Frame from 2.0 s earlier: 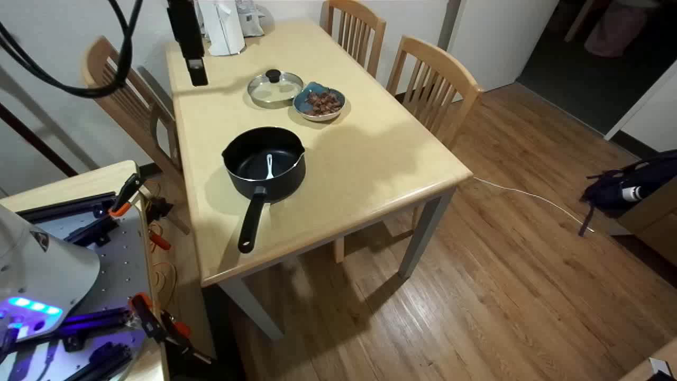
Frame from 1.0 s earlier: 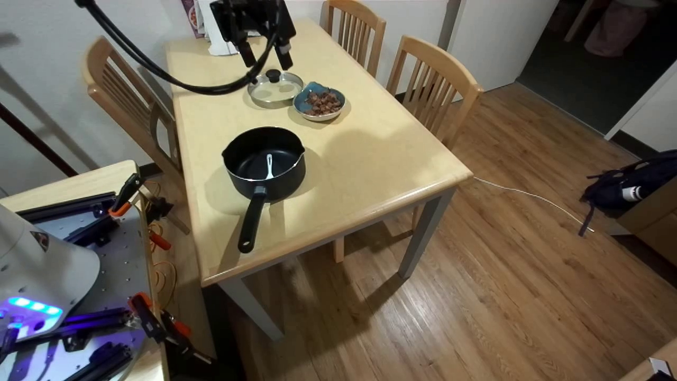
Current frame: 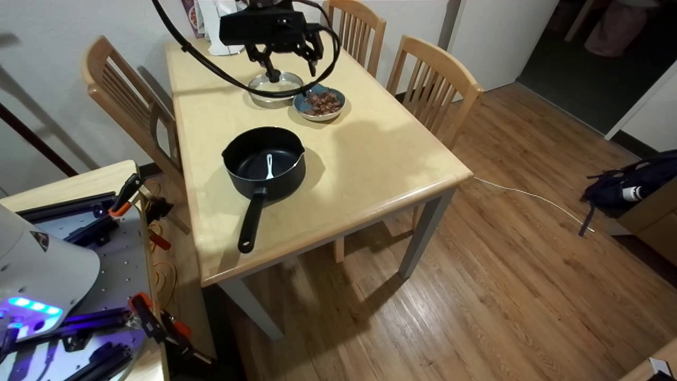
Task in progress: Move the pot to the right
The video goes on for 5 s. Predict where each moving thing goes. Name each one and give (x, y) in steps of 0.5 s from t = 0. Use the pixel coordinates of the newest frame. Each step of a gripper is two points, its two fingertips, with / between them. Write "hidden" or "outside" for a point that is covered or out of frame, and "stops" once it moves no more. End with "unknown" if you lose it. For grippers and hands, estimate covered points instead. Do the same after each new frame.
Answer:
black saucepan: (262, 171) (262, 171) (262, 171) (262, 171) (262, 171) (262, 171) (262, 171) (263, 171) (263, 170) (266, 166) (275, 159)
gripper: (311, 74)/(274, 75) (274, 90)/(233, 83) (273, 94)/(232, 88) (282, 111)/(246, 102) (283, 108)/(250, 98) (276, 116)/(244, 103) (265, 123)/(235, 107) (263, 149)/(240, 134) (264, 149)/(241, 134) (268, 141)/(251, 132) (263, 138)/(257, 135)

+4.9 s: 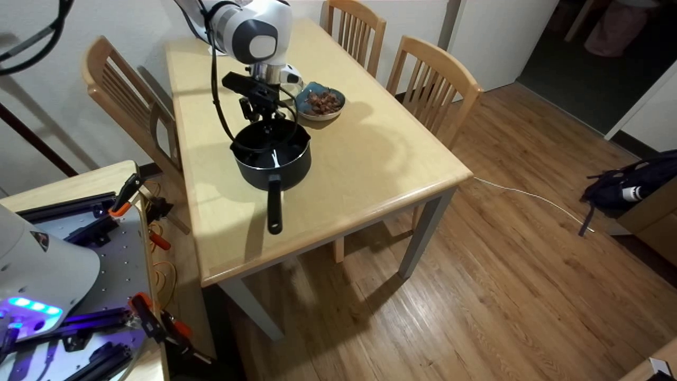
black saucepan: (272, 161) (299, 144) (306, 140) (311, 141) (317, 140) (319, 136) (322, 132) stops
gripper: (263, 138)/(256, 135) (265, 137)/(262, 137) (268, 138)/(267, 138) (271, 148)/(269, 148) (279, 158)/(278, 158) (291, 157)/(289, 158) (301, 149)/(291, 157) (304, 143)/(282, 157) (302, 144)/(275, 153) (302, 141)/(274, 145) (304, 140)/(277, 141)

